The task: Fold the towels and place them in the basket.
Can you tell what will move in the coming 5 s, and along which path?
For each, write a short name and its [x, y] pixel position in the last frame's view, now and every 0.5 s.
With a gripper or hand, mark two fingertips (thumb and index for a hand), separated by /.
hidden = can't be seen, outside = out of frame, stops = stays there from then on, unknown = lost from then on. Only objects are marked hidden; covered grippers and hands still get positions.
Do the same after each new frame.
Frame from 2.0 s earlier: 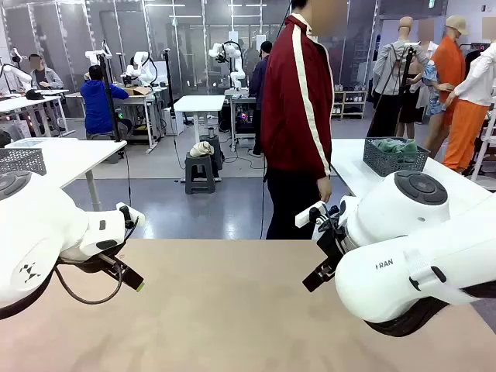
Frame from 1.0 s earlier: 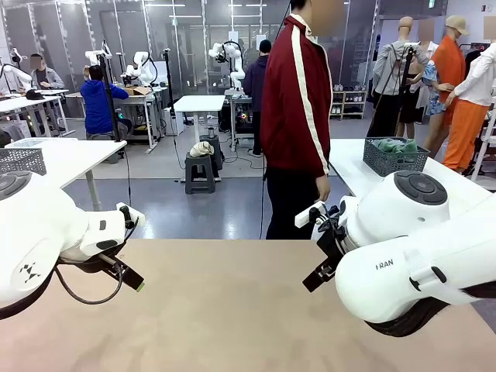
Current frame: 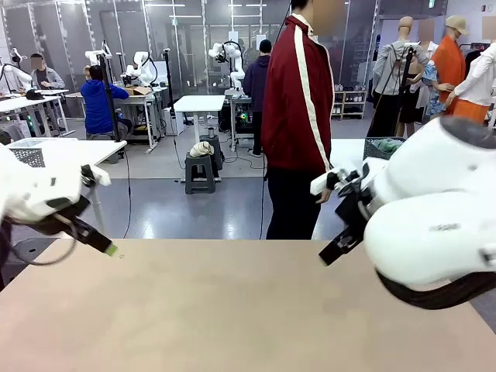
dark gray plastic basket: [396, 157] [396, 157] [396, 157] [396, 157] [396, 157] [396, 157] [396, 157] [396, 157] [396, 157] [387, 156] [376, 155]
green towel: [391, 149] hidden [391, 149] [391, 149] [391, 149] [391, 149] [391, 149] [391, 149] [391, 149] [383, 148] [373, 147]
green towel: hidden hidden [406, 148] [406, 148] [406, 148] [406, 148] [406, 148] [406, 148] [406, 148] [398, 147] [387, 146]
hand on the left: [327, 199]/[318, 203] [328, 200]/[317, 205] [329, 203]/[319, 208] [331, 208]/[321, 213] [334, 213]/[323, 218] [334, 217]/[323, 222] [337, 211]/[326, 216] [345, 193]/[335, 199] [354, 174]/[344, 181] [361, 165]/[354, 173] [368, 159]/[365, 167]
robot's left gripper: [115, 253]/[91, 238] [72, 212]/[50, 196] [42, 210]/[21, 194] [38, 212]/[18, 195] [22, 197]/[3, 180] outside outside outside stops
robot's right gripper: [350, 243]/[323, 263] [394, 221]/[364, 243] [410, 209]/[380, 233] [409, 210]/[378, 234] [419, 198]/[388, 222] outside/[465, 147] outside/[484, 123] outside stops

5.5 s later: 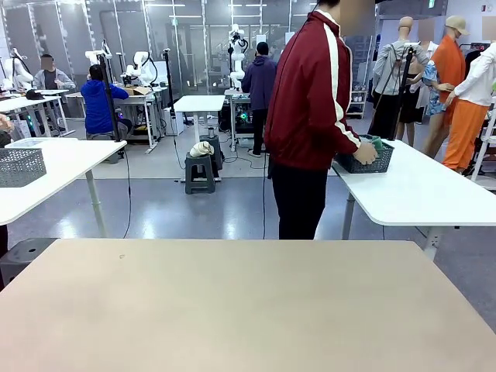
light blue towel: hidden hidden hidden hidden [371, 135] [360, 143] stops
dark gray plastic basket: [364, 154] [366, 139] [377, 121] [386, 113] [387, 106] [387, 100] [370, 127] [387, 163] [419, 178] [450, 185] [455, 186]
green towel: [363, 146] [361, 134] [366, 123] [368, 132] [362, 147] stops
green towel: [377, 145] [373, 128] [372, 113] [374, 111] hidden [381, 136] [385, 144] hidden [385, 144] hidden [385, 144]
hand on the left: [374, 152]/[375, 160] [376, 133]/[377, 141] [383, 113]/[387, 120] [388, 107]/[394, 112] [390, 101]/[396, 106] [390, 94]/[394, 100] [374, 122]/[378, 129] [360, 165]/[358, 175] [312, 202]/[306, 209] [291, 203]/[286, 210] [320, 195]/[314, 202]
hand on the right: outside outside outside outside outside [370, 87]/[375, 88] [365, 106]/[370, 110] [374, 139]/[382, 143] [399, 153]/[409, 156] [421, 158]/[432, 162] [397, 156]/[397, 164]

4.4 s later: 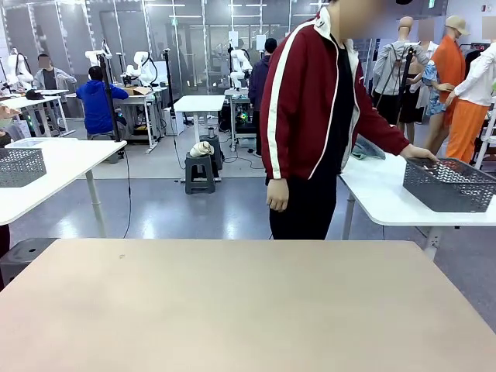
light blue towel: [360, 144] [360, 144] [360, 144] [360, 144] [360, 144] [360, 140] [355, 127] [339, 135] [331, 139] [315, 143] [281, 152]
hand on the left: [285, 205]/[280, 212] [315, 197]/[309, 204] [325, 199]/[317, 206] [323, 209]/[312, 215] [322, 215]/[310, 220] [325, 199]/[315, 204] [344, 155]/[341, 164] [349, 136]/[349, 145] [350, 113]/[354, 120] [334, 99]/[340, 105] [297, 104]/[302, 112]
hand on the right: [426, 158]/[439, 161] [402, 156]/[404, 163] [384, 147]/[383, 155] [370, 131]/[370, 138] [360, 117]/[359, 124] [359, 128]/[367, 123] [358, 105]/[362, 104] [343, 111]/[348, 112] [339, 106]/[344, 107] [328, 102]/[333, 104] [297, 112]/[297, 116]

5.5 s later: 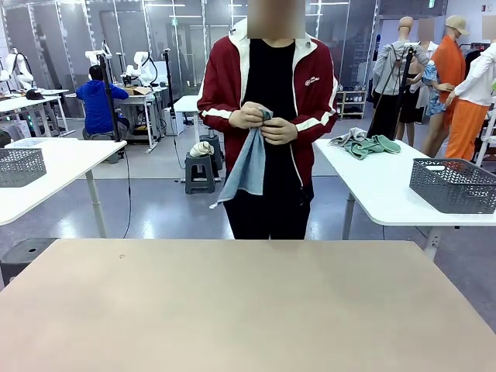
light blue towel: [246, 161] [262, 177] [285, 175] [260, 211] [228, 253] [222, 305] [234, 315] stops
hand on the left: [261, 108]/[264, 119] [263, 109]/[265, 122] [267, 148]/[263, 159] [206, 175]/[208, 183] [170, 186]/[170, 197] [161, 237]/[159, 250] [180, 259]/[178, 273] [182, 257]/[176, 272] [195, 252]/[189, 265] [213, 246]/[208, 258] [231, 241]/[226, 250]
hand on the right: [265, 122]/[261, 129] [271, 113]/[270, 122] [275, 119]/[281, 126] [296, 177]/[297, 184] [304, 187]/[305, 196] [298, 234]/[300, 245] [295, 258]/[297, 270] [291, 257]/[293, 269] [292, 238]/[294, 249] [295, 214]/[297, 225] [299, 191]/[301, 201]
robot's left gripper: outside outside outside outside outside outside outside outside outside outside [14, 140]/[19, 117]
robot's right gripper: outside outside outside outside outside outside outside outside outside outside/[487, 98] [393, 131]/[375, 170]

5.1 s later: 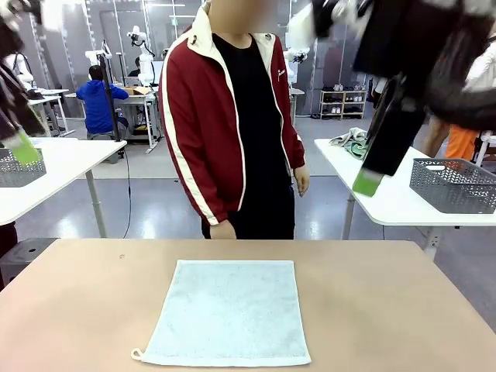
green towel: [363, 148] hidden hidden hidden hidden hidden hidden [355, 149] [351, 164] [366, 157] [381, 150]
hand on the left: [234, 239]/[230, 249] [241, 239]/[236, 248] [299, 205]/[290, 210] [322, 195]/[310, 199] outside outside [356, 129]/[360, 133] [357, 149]/[357, 160] [344, 159]/[341, 170] [366, 150]/[365, 160] [388, 141]/[390, 150]
hand on the right: [299, 186]/[301, 196] [308, 158]/[312, 166] outside outside outside outside [349, 122]/[354, 125] [350, 117]/[357, 114] [333, 139]/[336, 144] [347, 132]/[351, 137] [361, 125]/[367, 130]
robot's left gripper: [30, 154]/[37, 130] [76, 229]/[94, 194] [86, 236]/[106, 199] [86, 237]/[106, 201] [112, 285]/[129, 247] [137, 332]/[150, 293] [140, 356]/[154, 315] [140, 366]/[155, 326] [141, 370]/[154, 331] [141, 370]/[155, 331] [145, 369]/[158, 329]
robot's right gripper: [377, 145]/[363, 184] [345, 209]/[347, 254] [341, 214]/[347, 258] [340, 214]/[346, 259] [329, 250]/[333, 293] [322, 290]/[327, 333] [312, 316]/[317, 360] [305, 323]/[308, 364] [308, 329]/[313, 368] [307, 329]/[312, 368] [305, 335]/outside

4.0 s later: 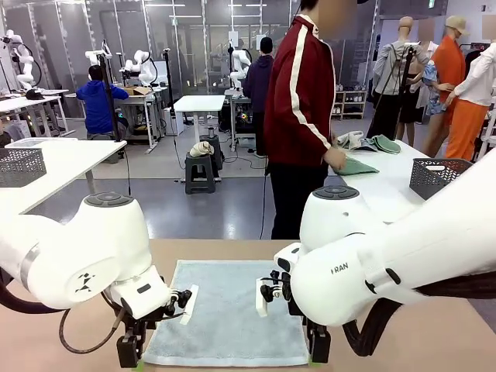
light blue towel: [230, 313] [230, 313] [230, 313] [230, 313] [230, 313] [230, 314] [229, 314] [228, 308] [226, 296] [227, 287] [228, 282]
green towel: [351, 164] [366, 157] [381, 150] [373, 160] [365, 168] [368, 167] [370, 167] [367, 167] [365, 164] [362, 151] [354, 143]
hand on the left: [344, 159]/[341, 170] [366, 150]/[365, 160] [388, 141]/[390, 150] [367, 155]/[365, 164] [357, 164]/[354, 172] [378, 164]/[375, 173] [396, 166]/[392, 174] [396, 172]/[390, 179] [383, 166]/[378, 174] [360, 144]/[359, 153] outside
hand on the right: [333, 139]/[336, 144] [347, 132]/[351, 137] [361, 125]/[367, 130] outside outside outside [344, 146]/[349, 150] [343, 146]/[349, 150] outside [355, 136]/[361, 141] [355, 131]/[362, 135]
robot's left gripper: [141, 370]/[154, 331] [141, 370]/[155, 331] [145, 369]/[158, 329] outside/[161, 336] outside/[160, 340] [154, 364]/[160, 345] [157, 353]/[159, 349] [156, 346]/[157, 343] [150, 313]/[151, 310] [157, 277]/[158, 275] [164, 259]/[164, 257]
robot's right gripper: [308, 329]/[313, 368] [307, 329]/[312, 368] [305, 335]/outside [300, 338]/outside [301, 342]/outside [300, 350]/[302, 366] [298, 353]/[298, 354] [297, 349]/[297, 351] [295, 318]/[296, 320] [294, 286]/[294, 288] [293, 264]/[293, 265]

